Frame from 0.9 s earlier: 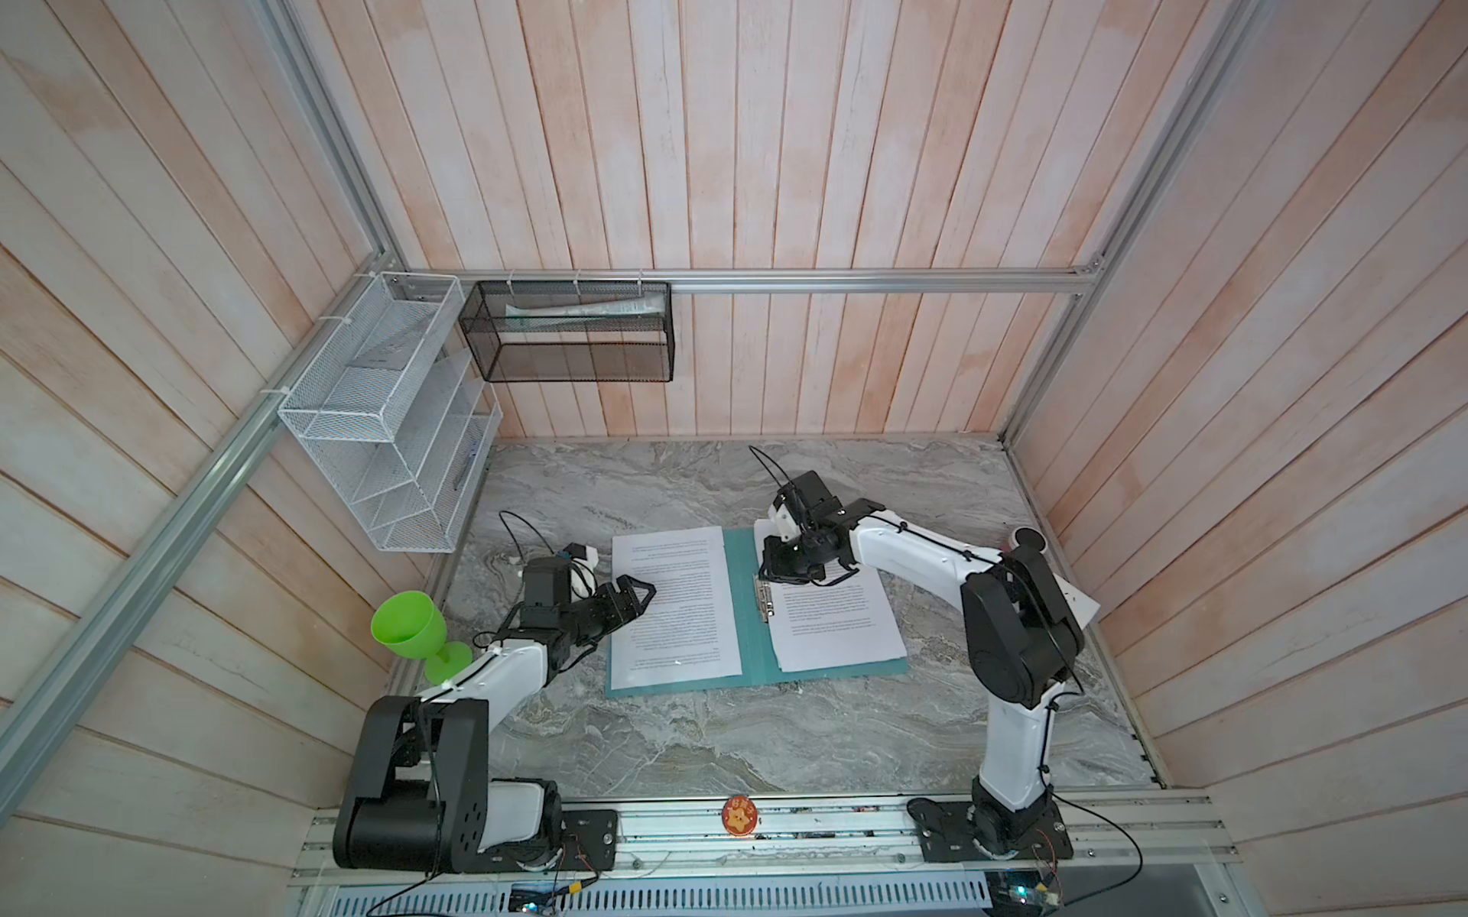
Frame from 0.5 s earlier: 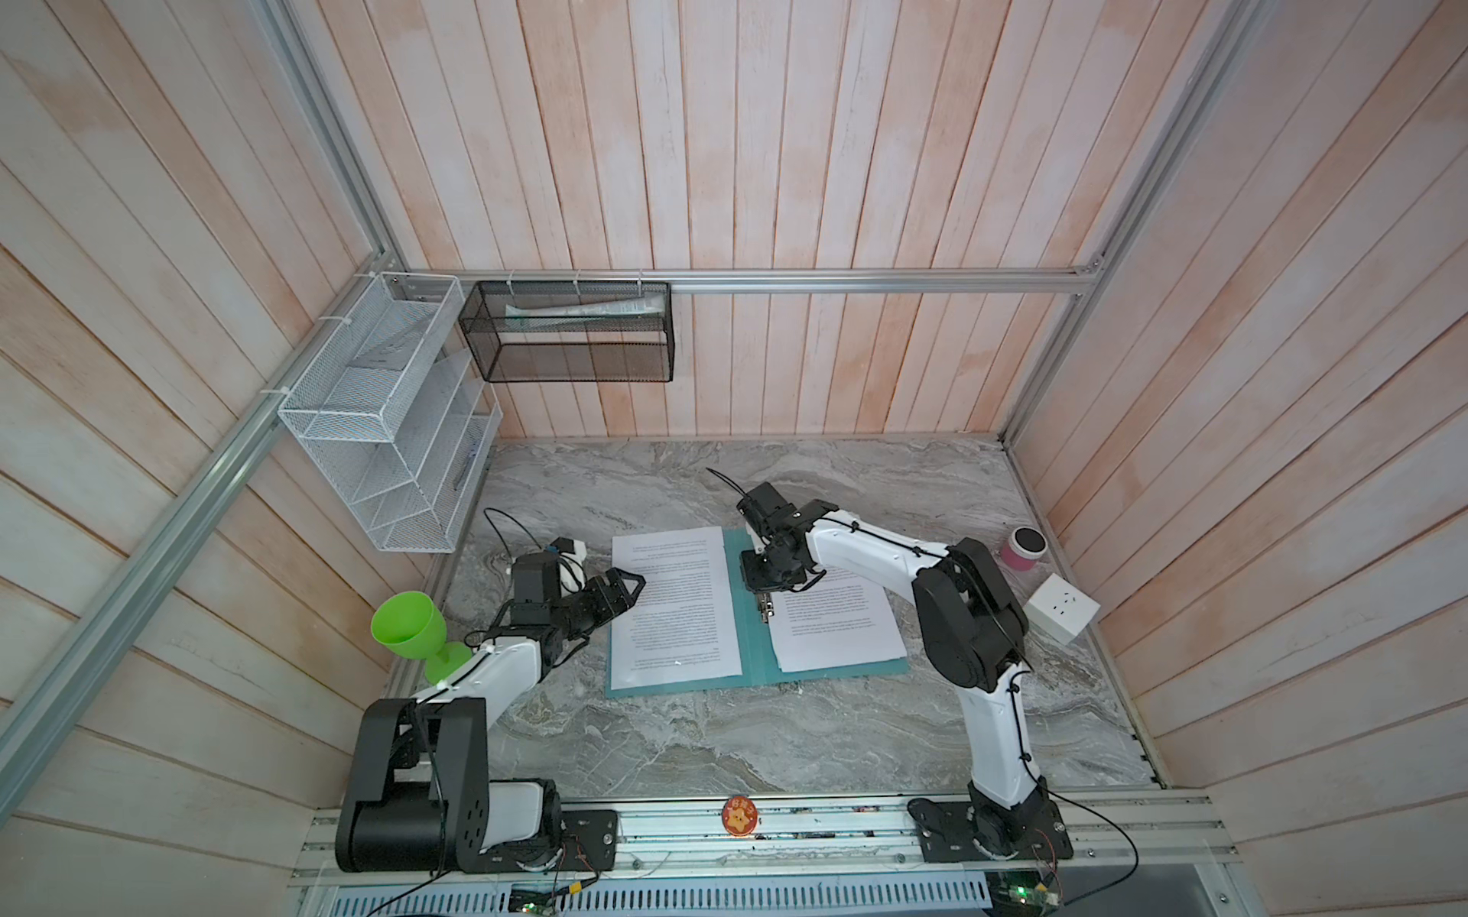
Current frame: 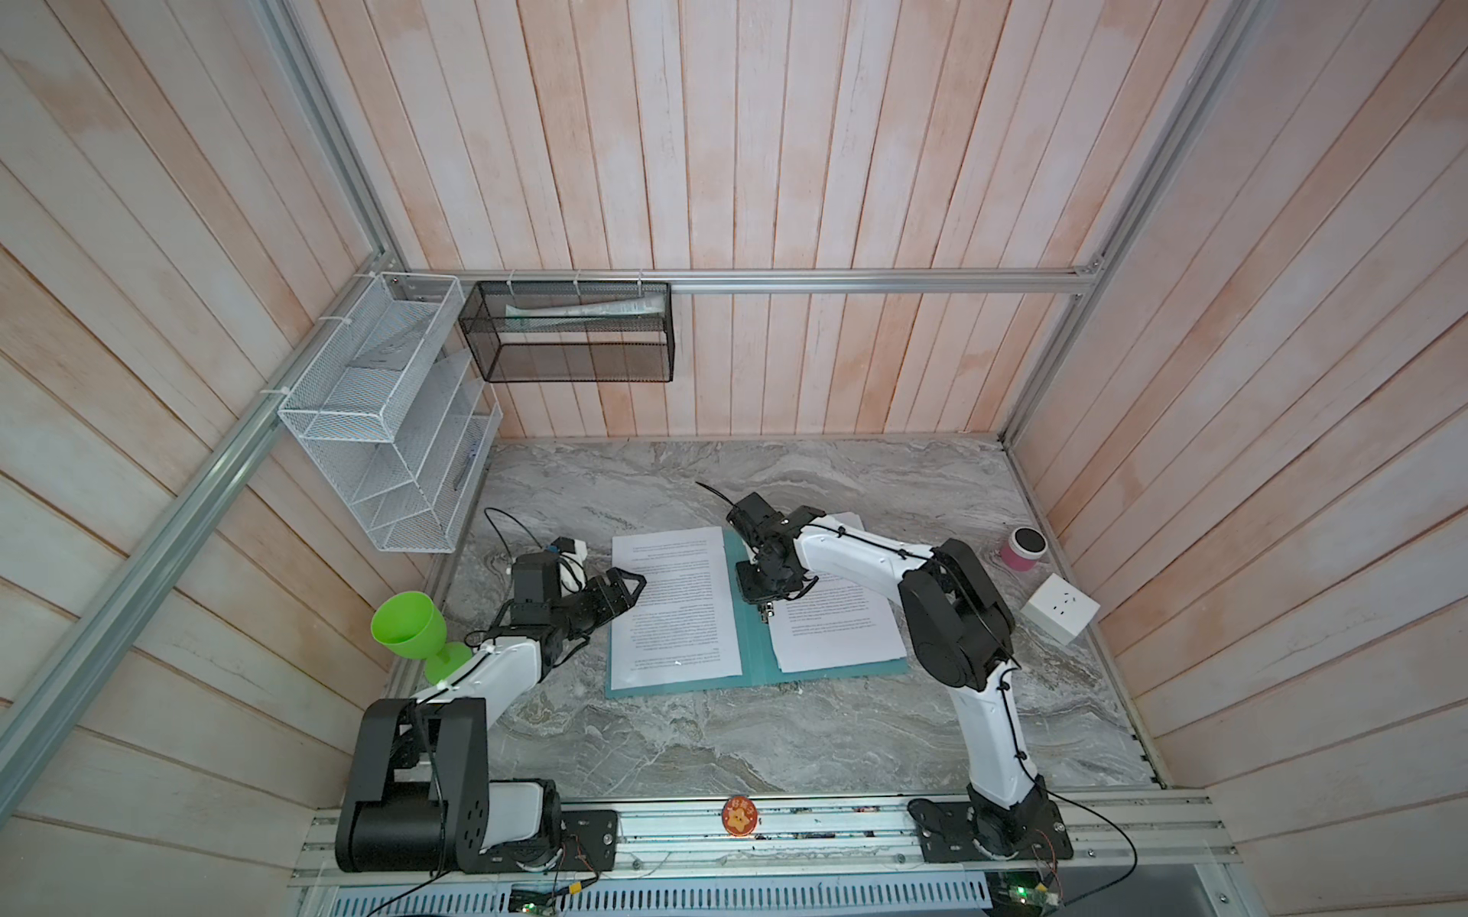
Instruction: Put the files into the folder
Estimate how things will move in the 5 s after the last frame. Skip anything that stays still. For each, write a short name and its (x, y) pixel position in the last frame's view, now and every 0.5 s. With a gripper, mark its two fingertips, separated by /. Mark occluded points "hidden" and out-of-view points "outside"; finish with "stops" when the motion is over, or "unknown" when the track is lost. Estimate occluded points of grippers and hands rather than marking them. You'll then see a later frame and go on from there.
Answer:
teal folder: (752, 608) (762, 596) (766, 589) (766, 589) (767, 586) (762, 585) (768, 589) (785, 598) (799, 602) (802, 586) (807, 578)
printed white sheet: (674, 608) (681, 596) (688, 587) (688, 587) (689, 582) (684, 573) (694, 564) (725, 558) (750, 552) hidden hidden
robot's left gripper: (614, 600)/(644, 581) (615, 598)/(645, 578) (611, 613)/(642, 591) (615, 648)/(647, 624) (628, 648)/(659, 626) (649, 608)/(671, 595) (682, 562)/(705, 556) (719, 550)/(744, 546) (749, 538)/(777, 537) stops
robot's right gripper: (753, 597)/(761, 595) (762, 584)/(766, 584) (768, 577)/(771, 577) (768, 577)/(771, 578) (769, 575)/(772, 576) (756, 580)/(758, 580) (737, 593)/(742, 594) (741, 603)/(750, 606) (747, 590)/(756, 594) (747, 569)/(769, 569) (818, 570)/(840, 574)

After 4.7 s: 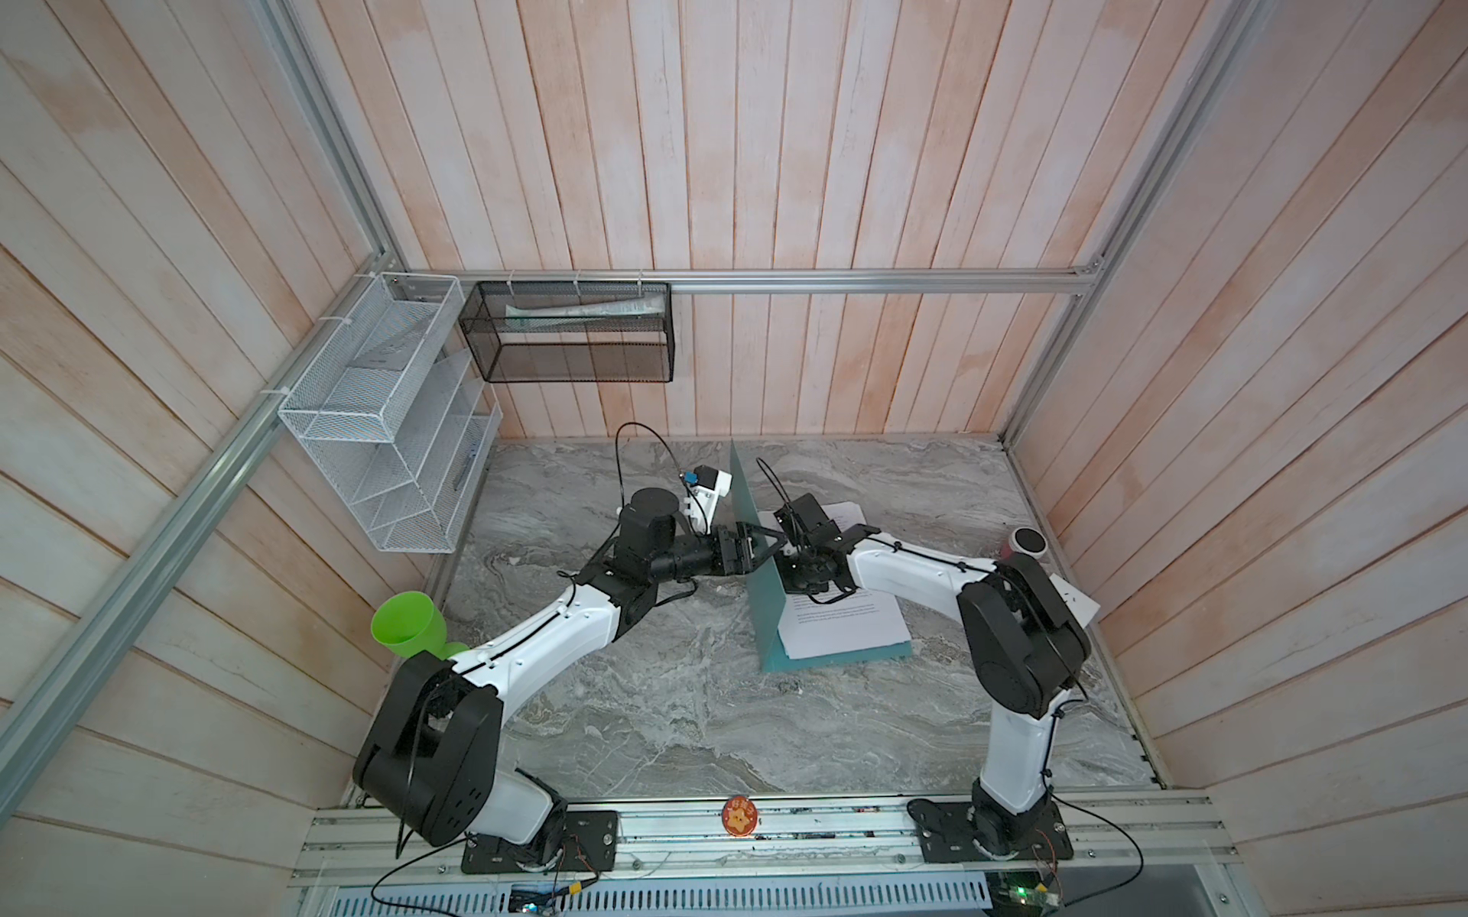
teal folder: (803, 580) (810, 577) (818, 575) (824, 580) (826, 587) (791, 592) (768, 596) stops
printed white sheet: (835, 582) (835, 582) (835, 582) (835, 582) (835, 582) (801, 588) (778, 591) stops
robot's left gripper: (757, 541)/(785, 539) (760, 541)/(788, 539) (778, 543)/(805, 540) (782, 559)/(810, 554) (762, 560)/(792, 558) (668, 559)/(702, 554) (620, 558)/(664, 550) (515, 579)/(571, 563) (532, 558)/(587, 551) stops
robot's right gripper: (763, 579)/(784, 580) (863, 574)/(885, 581) (891, 580)/(910, 590) (887, 571)/(903, 582) (891, 567)/(905, 577) (835, 567)/(849, 574) (833, 567)/(847, 575) (869, 555)/(887, 561) (934, 543)/(993, 554) (942, 575)/(998, 585) (941, 557)/(997, 566)

